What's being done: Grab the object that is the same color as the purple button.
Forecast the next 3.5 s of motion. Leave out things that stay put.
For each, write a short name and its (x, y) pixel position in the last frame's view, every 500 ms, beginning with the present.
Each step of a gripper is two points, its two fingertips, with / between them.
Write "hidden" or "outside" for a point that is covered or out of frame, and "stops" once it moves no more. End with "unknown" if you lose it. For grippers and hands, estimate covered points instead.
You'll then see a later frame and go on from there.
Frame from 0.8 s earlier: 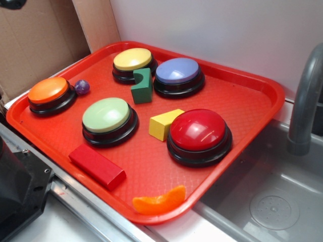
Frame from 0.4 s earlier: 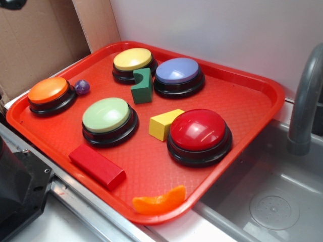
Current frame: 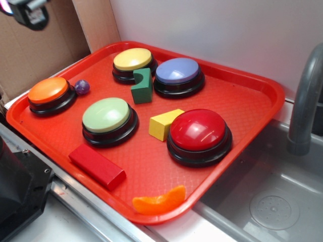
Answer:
purple marble: (82, 87) (82, 87) hidden hidden hidden (78, 89) (74, 71) (75, 29)
robot's right gripper: (20, 17)/(43, 27) (57, 37)/(74, 53) (75, 62)/(86, 80) (84, 79)/(91, 98) (81, 82)/(90, 99) (82, 83)/(88, 94) (75, 78)/(86, 87) (73, 33)/(90, 36)

